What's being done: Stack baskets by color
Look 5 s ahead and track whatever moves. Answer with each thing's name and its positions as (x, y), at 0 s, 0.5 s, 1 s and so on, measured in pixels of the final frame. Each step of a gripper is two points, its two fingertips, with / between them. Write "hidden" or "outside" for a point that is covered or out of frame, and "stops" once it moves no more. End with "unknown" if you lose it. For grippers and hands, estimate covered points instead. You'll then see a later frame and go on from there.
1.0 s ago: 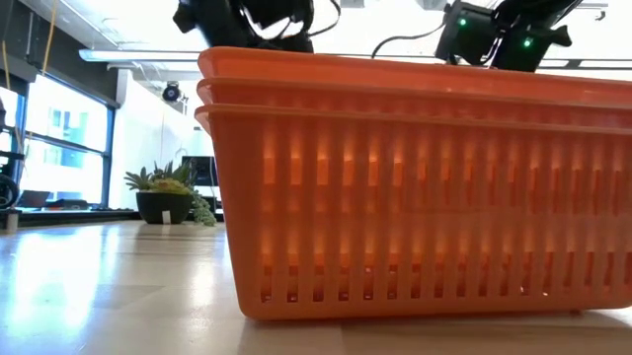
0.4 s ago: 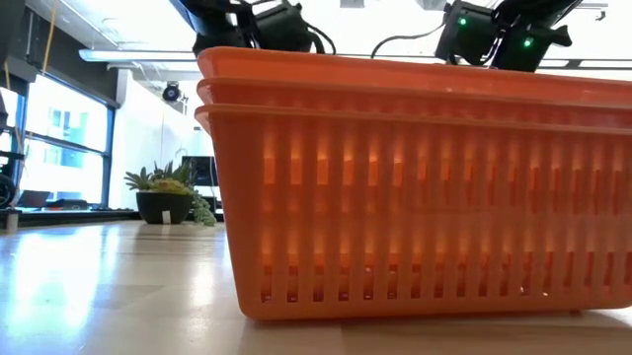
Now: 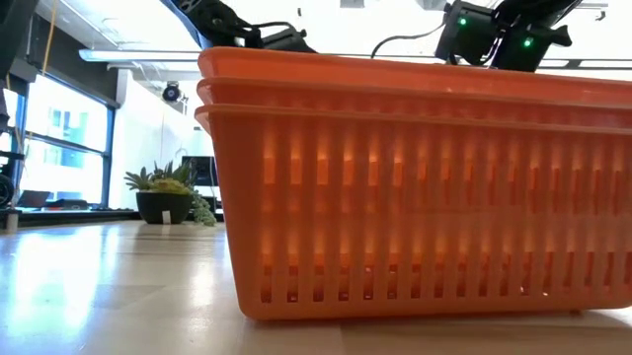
left gripper: (288, 173)/(269, 179) (290, 182)/(271, 188) (294, 153)/(263, 166) (286, 91)/(255, 110) (274, 3)/(242, 33) (232, 0)/(201, 43) (190, 19)/(160, 68) (162, 59)/(132, 104) (160, 88)/(126, 124) (163, 98)/(127, 127) (167, 99)/(127, 123)
right gripper: (462, 158)/(476, 162) (462, 158)/(476, 162) (454, 143)/(486, 151) (415, 106)/(460, 122) (375, 49)/(430, 73) (442, 16)/(490, 42) (461, 56)/(512, 63) (504, 78)/(548, 91) (513, 78)/(557, 93) (516, 89)/(560, 104) (517, 101)/(560, 115)

